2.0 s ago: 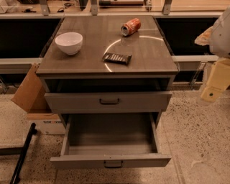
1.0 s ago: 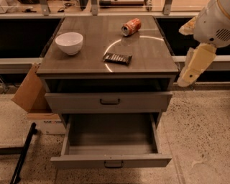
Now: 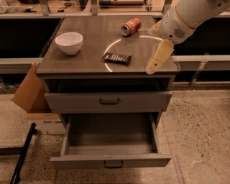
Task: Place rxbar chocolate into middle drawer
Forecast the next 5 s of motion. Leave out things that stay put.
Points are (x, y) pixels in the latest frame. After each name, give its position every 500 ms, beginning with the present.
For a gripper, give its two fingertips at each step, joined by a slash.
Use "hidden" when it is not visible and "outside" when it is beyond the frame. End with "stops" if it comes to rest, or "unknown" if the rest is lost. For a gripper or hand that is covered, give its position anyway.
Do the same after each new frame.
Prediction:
robot gripper with yellow fingers: (149, 72)/(149, 32) (142, 68)/(144, 31) (132, 67)/(135, 33) (123, 67)/(128, 37) (120, 67)/(127, 39) (118, 66)/(126, 41) (116, 65)/(124, 41) (114, 65)/(122, 43) (113, 62)/(118, 48) (113, 60)/(115, 51) (112, 61)/(114, 52)

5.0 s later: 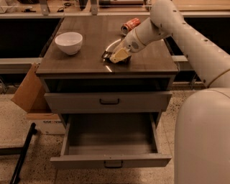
black rxbar chocolate bar: (116, 57) (118, 57) (118, 61) (118, 66) (119, 81) (121, 93) (123, 98) (125, 112) (125, 122) (124, 129) (122, 133)
robot gripper with yellow fingers: (112, 61)/(114, 52) (114, 60)/(116, 50) (114, 64)/(115, 53) (114, 69)/(116, 58) (115, 84)/(117, 73) (116, 96)/(118, 85) (118, 102)/(120, 90) (121, 116)/(122, 104) (120, 125)/(122, 114) (119, 132)/(121, 121) (118, 136)/(120, 126)

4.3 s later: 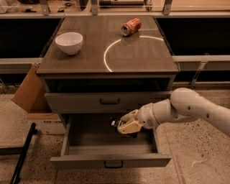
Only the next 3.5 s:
black rxbar chocolate bar: (124, 127) (123, 132) (122, 136) (120, 138) (120, 137) (117, 140) (113, 143) (112, 143)
robot gripper with yellow fingers: (120, 130)/(122, 119) (119, 134)/(121, 124) (118, 139)/(120, 129) (116, 141)/(118, 132) (115, 139)/(118, 130) (114, 138)/(119, 128) (118, 142)/(127, 126) (122, 144)/(133, 125)

